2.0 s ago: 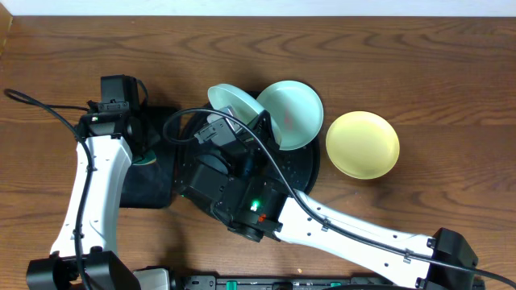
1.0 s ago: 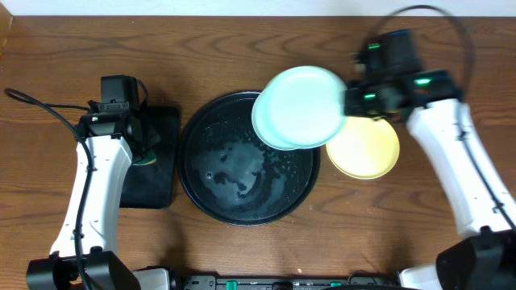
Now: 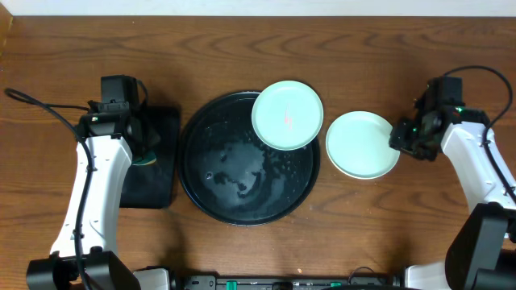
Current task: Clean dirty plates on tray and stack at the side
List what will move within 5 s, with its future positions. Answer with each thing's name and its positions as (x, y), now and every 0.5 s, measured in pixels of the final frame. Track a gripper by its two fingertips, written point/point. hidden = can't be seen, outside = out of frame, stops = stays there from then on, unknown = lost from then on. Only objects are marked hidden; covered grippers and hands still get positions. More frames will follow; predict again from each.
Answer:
mint green plate: (288, 115) (288, 115) (288, 115) (281, 111) (243, 136) (237, 150) stops
green and yellow sponge: (143, 149) (143, 149) (143, 149) (143, 149) (145, 148) (190, 135) (224, 147) (237, 148) (229, 137) (239, 143) (234, 147)
robot's left gripper: (134, 145)/(136, 143) (134, 145)/(136, 143) (134, 145)/(136, 143) (134, 145)/(136, 143) (137, 143)/(139, 141) (190, 126)/(192, 125) (230, 146)/(232, 145) (242, 147)/(244, 147) (222, 130)/(224, 130) (248, 142)/(250, 142) (227, 137)/(229, 137)
robot's right gripper: (390, 140)/(402, 145) (335, 88)/(353, 90) (309, 102)/(324, 102) (313, 105)/(313, 105) (274, 124)/(274, 124) (268, 142)/(268, 142) stops

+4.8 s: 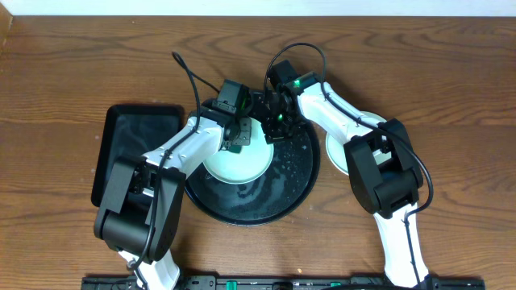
mint green plate: (237, 150) (237, 150) (237, 150) (237, 150) (237, 150) (237, 151) (237, 151) (237, 151) (238, 151) (242, 145) (243, 135)
green and yellow sponge: (236, 139) (231, 159) (234, 151) (239, 151) (238, 150) (221, 150) (227, 143) (211, 138) (162, 136) (141, 136) (140, 136)
robot's left gripper: (236, 133)/(238, 133) (237, 159)/(239, 160) (235, 147)/(237, 148) (239, 157)/(241, 158) (240, 141)/(242, 141) (218, 156)/(220, 156) (246, 146)/(248, 147) (209, 139)/(212, 140) (160, 129)/(162, 128) (135, 134)/(137, 133) (135, 133)/(137, 132)
robot's right gripper: (268, 142)/(268, 142) (268, 142)/(268, 142) (268, 142)/(268, 142) (268, 142)/(268, 142) (268, 142)/(268, 142) (268, 142)/(268, 142) (268, 142)/(268, 142) (268, 142)/(268, 142) (268, 142)/(268, 142) (272, 123)/(272, 123) (269, 115)/(269, 115)

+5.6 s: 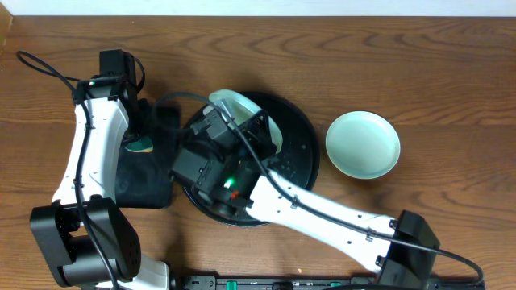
mint green plate: (245, 123) (247, 143) (331, 103) (370, 139) (363, 143) stops
green and yellow sponge: (139, 136) (139, 136) (139, 136) (139, 139) (140, 146) (147, 158) (148, 156) stops
robot's left gripper: (135, 133)/(137, 132) (135, 133)/(137, 132) (135, 133)/(138, 132) (135, 136)/(138, 135) (138, 141)/(140, 140) (133, 156)/(159, 152) (99, 114)/(134, 105) stops
robot's right gripper: (264, 112)/(264, 112) (277, 124)/(277, 124) (376, 105)/(376, 105) (405, 146)/(407, 147) (385, 131)/(403, 137) (370, 107)/(404, 114) (387, 74)/(431, 80) (417, 81)/(474, 81) (420, 84)/(478, 81) (385, 146)/(434, 139) (372, 165)/(415, 159)

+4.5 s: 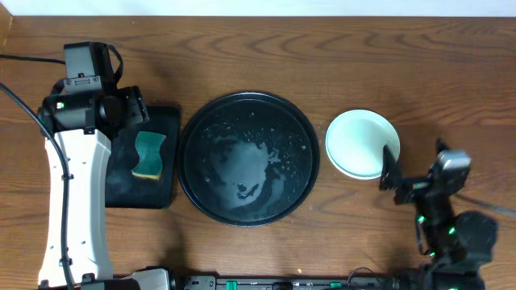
robot's left gripper: (99, 114)/(134, 105) (99, 114)/(134, 105) (99, 114)/(134, 105) (99, 114)/(134, 105) (102, 102)/(137, 92) (120, 142)/(154, 133) (132, 166)/(165, 160) (134, 169)/(167, 163) stops
robot's right gripper: (385, 146)/(434, 139) (372, 165)/(415, 159) (368, 168)/(412, 161) stops

